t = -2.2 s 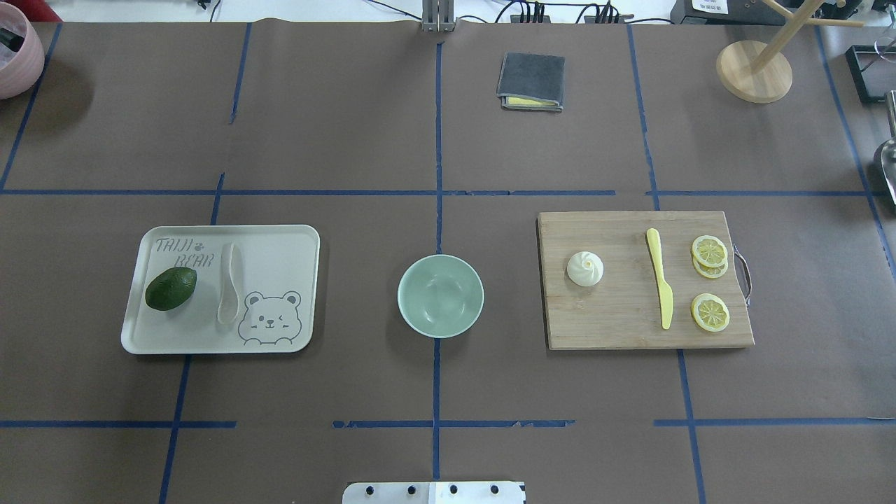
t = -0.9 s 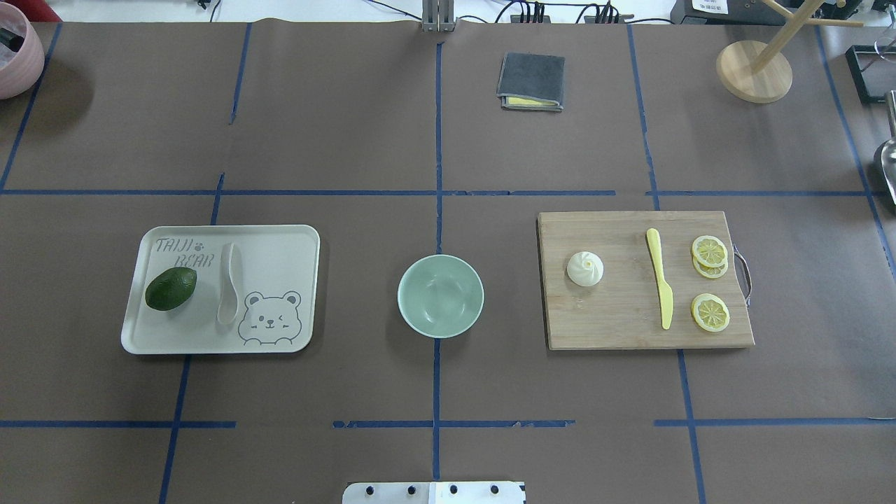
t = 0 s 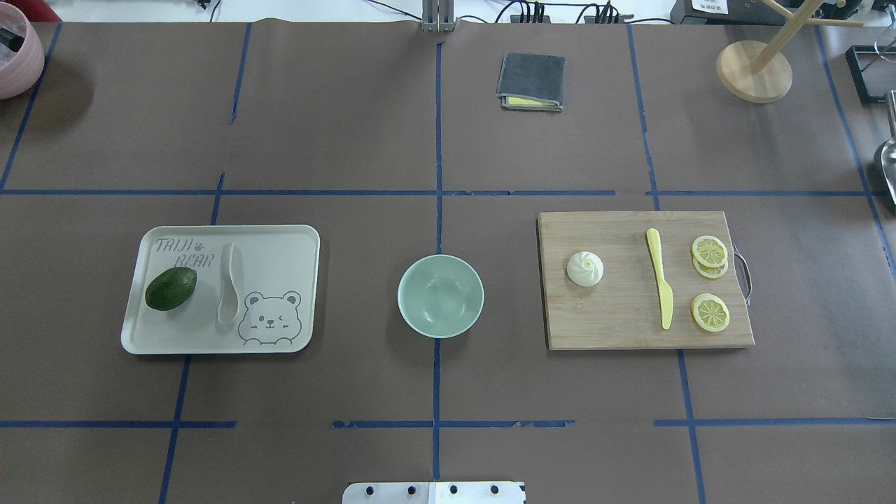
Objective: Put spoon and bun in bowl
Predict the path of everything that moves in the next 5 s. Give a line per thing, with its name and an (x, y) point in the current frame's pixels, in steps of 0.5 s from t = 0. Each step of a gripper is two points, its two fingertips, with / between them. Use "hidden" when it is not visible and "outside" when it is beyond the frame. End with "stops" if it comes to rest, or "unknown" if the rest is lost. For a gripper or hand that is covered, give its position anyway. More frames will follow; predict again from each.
white ceramic spoon: (228, 284) (228, 284) (228, 284) (228, 284) (228, 284) (228, 284) (228, 284) (239, 278) (311, 262) (390, 254) (412, 272)
robot's left gripper: outside (96, 173)/(141, 186) (158, 224)/(204, 224) (213, 250)/(250, 245) (219, 260)/(254, 256) (222, 267)/(255, 265) (233, 266)/(244, 265) (242, 261)/(250, 260) (303, 235)/(311, 232) (394, 243)/(401, 237) (409, 261)/(418, 255)

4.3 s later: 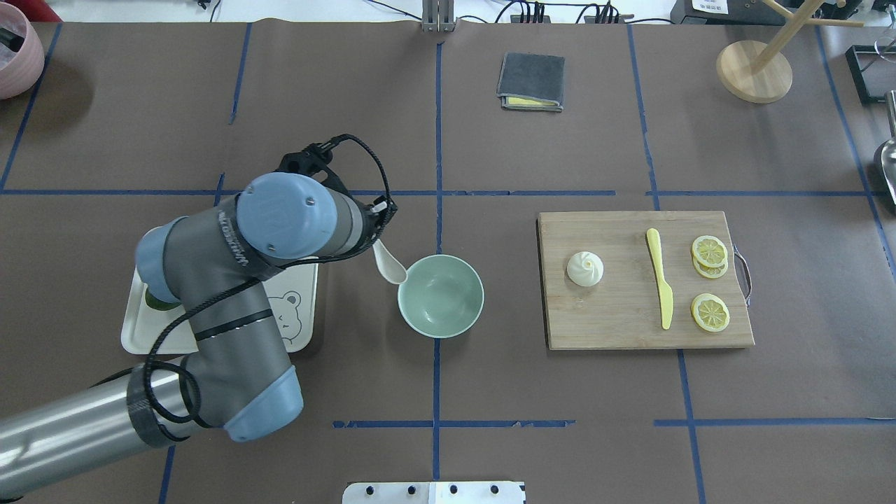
white ceramic spoon: (382, 248) (404, 265) (426, 283) stops
robot's left gripper: (369, 234)/(376, 229) (408, 258)/(417, 251) (394, 268)/(428, 249) (320, 232)/(377, 227) (164, 140)/(220, 162) outside/(5, 148) outside outside stops
robot's right gripper: outside outside outside outside outside outside (883, 144)/outside (772, 168)/(818, 150) (623, 216)/(673, 203) (571, 270)/(620, 256) (557, 282)/(597, 269)

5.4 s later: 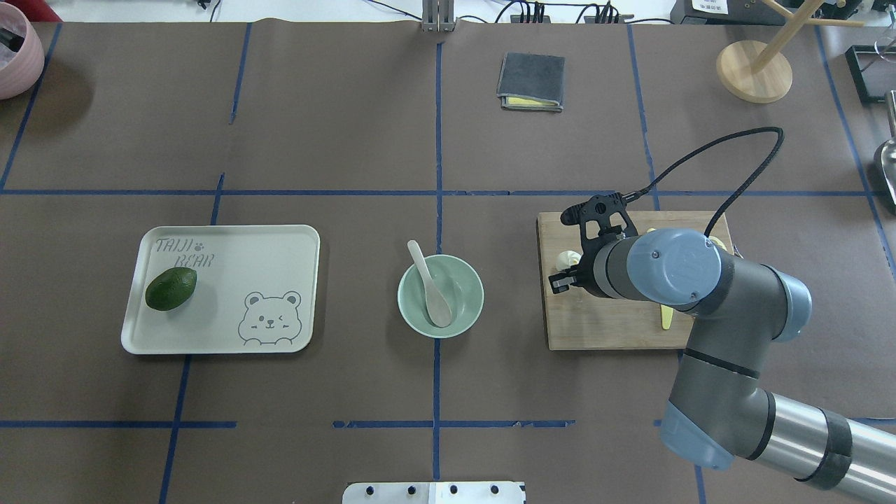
white steamed bun: (574, 267) hidden hidden hidden (459, 297) stops
robot's right gripper: (562, 276)/(578, 271) (493, 268)/(505, 265) (438, 288)/(460, 284) (422, 291)/(478, 280) (450, 260)/(510, 246) (586, 176)/(641, 153) (783, 128)/(832, 96) outside outside outside outside

